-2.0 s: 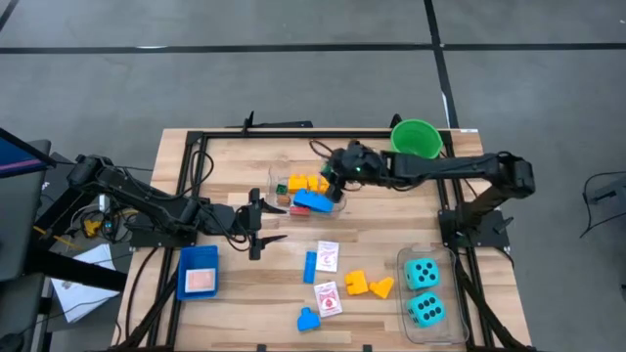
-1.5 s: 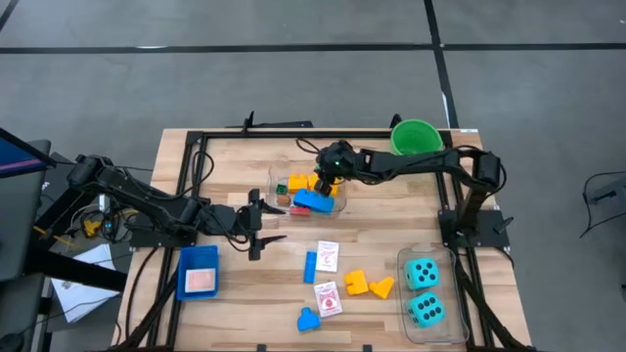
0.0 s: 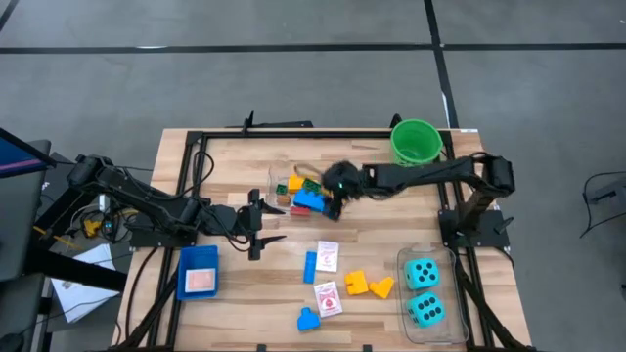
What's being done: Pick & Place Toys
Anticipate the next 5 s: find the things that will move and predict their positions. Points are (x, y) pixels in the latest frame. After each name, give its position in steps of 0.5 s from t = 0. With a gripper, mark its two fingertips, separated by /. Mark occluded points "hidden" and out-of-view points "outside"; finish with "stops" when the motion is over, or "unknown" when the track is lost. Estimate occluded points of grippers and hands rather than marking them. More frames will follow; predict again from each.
long narrow blue block: (310, 267) (310, 267) (310, 267) (310, 267) (310, 267) (310, 267) (304, 267) (282, 265) (278, 264) (278, 264) hidden
robot's left gripper: (285, 214)/(286, 235) (286, 214)/(287, 235) (288, 212)/(289, 233) (304, 238)/(302, 260) (309, 260)/(303, 281) (311, 263)/(304, 281) (302, 265)/(296, 283) (280, 260)/(277, 278) (282, 252)/(276, 272) (288, 256)/(275, 270) (285, 261)/(266, 264)
robot's right gripper: (321, 198)/(326, 186) (359, 228)/(366, 215) (380, 237)/(388, 224) stops

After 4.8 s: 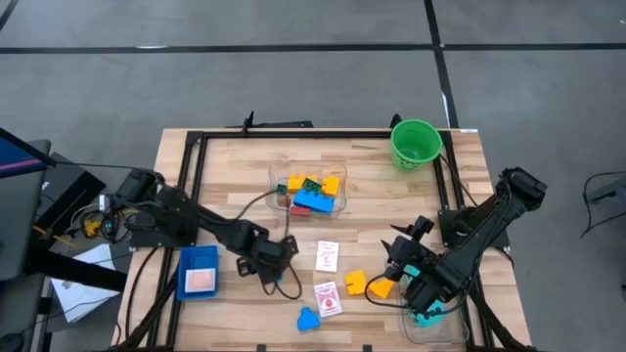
long narrow blue block: hidden (278, 264) (278, 264) (278, 264) hidden (274, 274) (293, 253) (315, 217) (304, 181) stops
robot's left gripper: (286, 258)/(269, 266) (286, 261)/(268, 261) (287, 259)/(269, 256) (284, 259)/(266, 257) (275, 257)/(263, 260) (271, 261)/(264, 266) (289, 268)/(283, 275) (315, 203)/(314, 212) (296, 180)/(298, 187) (295, 181)/(298, 190) (295, 181)/(299, 192)

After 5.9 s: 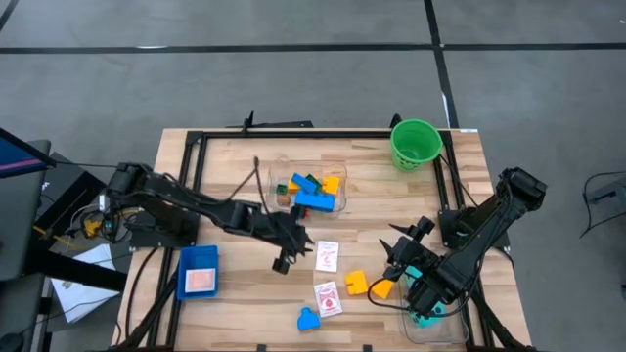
white playing card box: (328, 256) (328, 256) (328, 256) (322, 257) (300, 258) (274, 255) (265, 253) stops
robot's left gripper: (314, 245)/(313, 250) (324, 263)/(324, 263) (325, 266)/(325, 266) (321, 264)/(321, 264) (290, 267)/(290, 267) (260, 259)/(260, 259) (261, 247)/(264, 254) (255, 246)/(269, 261) stops

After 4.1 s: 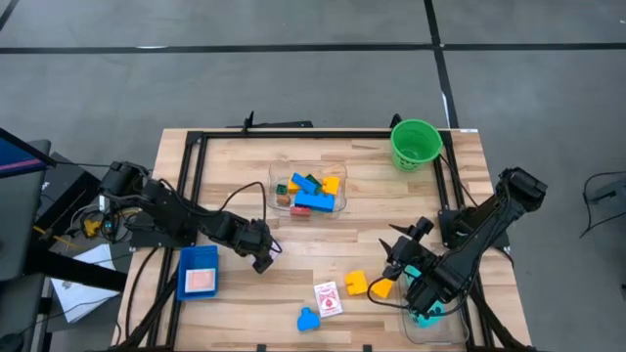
robot's left gripper: (252, 246)/(266, 261) (257, 243)/(270, 257) (261, 246)/(272, 262) (252, 244)/(261, 261) (253, 229)/(264, 245) (260, 238)/(273, 247) (246, 238)/(264, 252) (243, 239)/(264, 253) (244, 243)/(263, 258) (244, 247)/(264, 261) (248, 246)/(264, 258)

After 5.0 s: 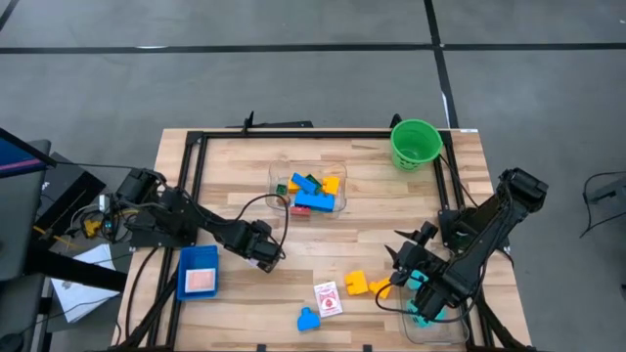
white playing card box: (259, 251) (257, 249) (235, 249) (210, 265) hidden (198, 279) stops
robot's left gripper: (248, 246)/(264, 258) (253, 244)/(264, 258) (227, 244)/(232, 261) (199, 246)/(202, 266) (192, 254)/(195, 275) (193, 265)/(193, 285) (193, 269)/(193, 293) (192, 265)/(193, 290) (199, 285)/(203, 304) (274, 256)/(269, 280) (303, 233)/(303, 260)

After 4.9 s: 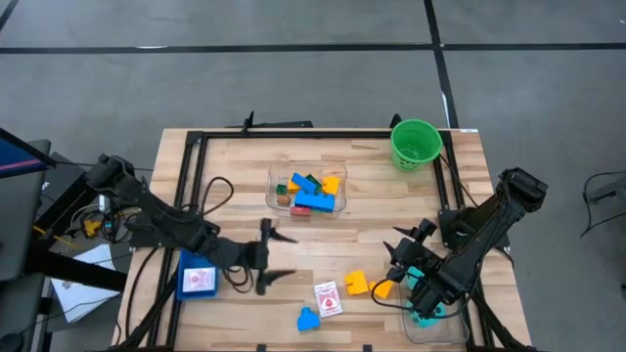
robot's left gripper: (299, 242)/(297, 270) (277, 184)/(292, 207) (254, 174)/(271, 198) (274, 190)/(282, 216) (284, 215)/(290, 239) (291, 225)/(293, 251) (293, 221)/(295, 247) (294, 222)/(294, 248) (294, 225)/(294, 252) stops
robot's right gripper: (384, 240)/(393, 227) (370, 227)/(380, 215) (336, 218)/(348, 204) (331, 237)/(344, 225) (338, 260)/(351, 248) (344, 272)/(360, 263) (348, 286)/(364, 279) (349, 284)/(365, 279) (350, 287)/(366, 282) (348, 288)/(364, 283) (351, 282)/(367, 276)

